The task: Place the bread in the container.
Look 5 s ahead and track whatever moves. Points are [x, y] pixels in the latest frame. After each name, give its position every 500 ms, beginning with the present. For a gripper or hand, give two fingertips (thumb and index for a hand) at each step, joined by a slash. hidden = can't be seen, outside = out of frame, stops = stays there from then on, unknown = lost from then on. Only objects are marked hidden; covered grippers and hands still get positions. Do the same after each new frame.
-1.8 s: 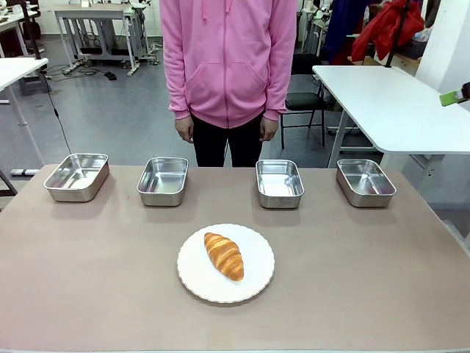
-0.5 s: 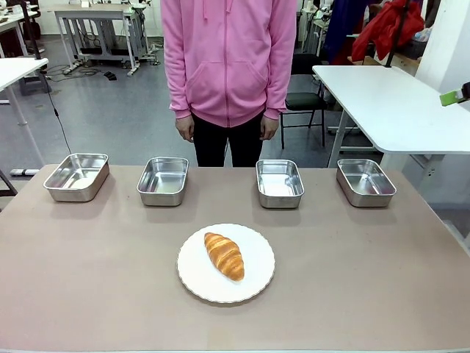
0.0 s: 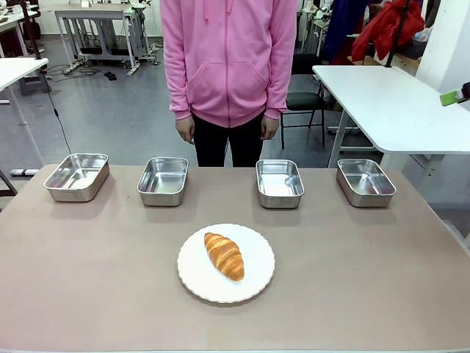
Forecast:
hand on the left: [192, 138]/[192, 143] [183, 146]/[180, 151] [178, 150]/[172, 156] stops
hand on the right: [263, 136]/[262, 140] [272, 137]/[271, 140] [283, 137]/[281, 141] [292, 139]/[290, 144] [293, 141]/[291, 146] [286, 139]/[284, 144] [267, 137]/[267, 140] stops
robot's left gripper: outside outside outside outside outside outside/[3, 95] [93, 90]/[77, 91] [186, 156]/[150, 154] [199, 163]/[161, 162] [199, 163]/[161, 162] [204, 166]/[165, 169]

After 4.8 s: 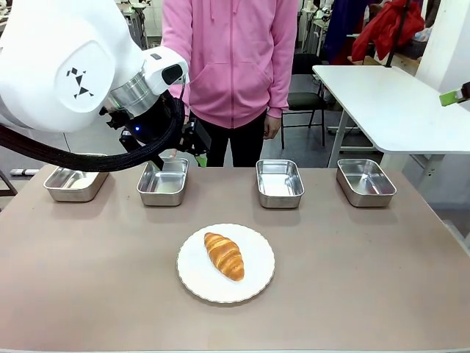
robot's left gripper: [203, 165]/[164, 167] [213, 173]/[174, 182] [235, 211]/[198, 226] [245, 228]/[210, 243] [243, 238]/[208, 252] [242, 249]/[208, 263] [239, 251]/[205, 264] [237, 257]/[214, 265] stops

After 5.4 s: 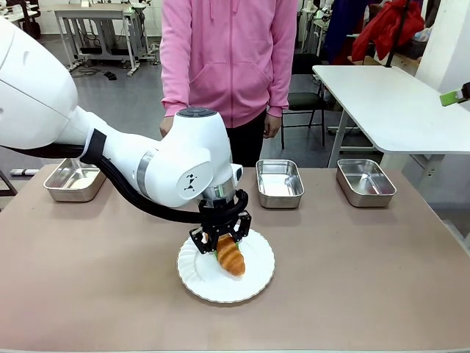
golden croissant: [228, 252] [197, 199] [177, 179] [157, 160] [158, 166] [159, 166] [164, 172] [164, 178] [159, 182] stops
hand on the left: [178, 148]/[173, 156] [178, 148]/[173, 156] [179, 148]/[173, 156] [179, 148]/[173, 156] [180, 147]/[173, 156] [180, 147]/[173, 156] [180, 147]/[173, 156] [180, 147]/[173, 156] [181, 147]/[175, 156] [187, 148]/[182, 154] [188, 140]/[186, 145]
robot's left gripper: [237, 253]/[215, 260] [212, 205]/[189, 212] [176, 166]/[152, 170] [172, 165]/[150, 167] [171, 172]/[151, 173] [172, 169]/[153, 169] [174, 168]/[152, 167] [176, 166]/[150, 165] [177, 168]/[150, 166] [170, 160]/[142, 159] [143, 187]/[110, 185]

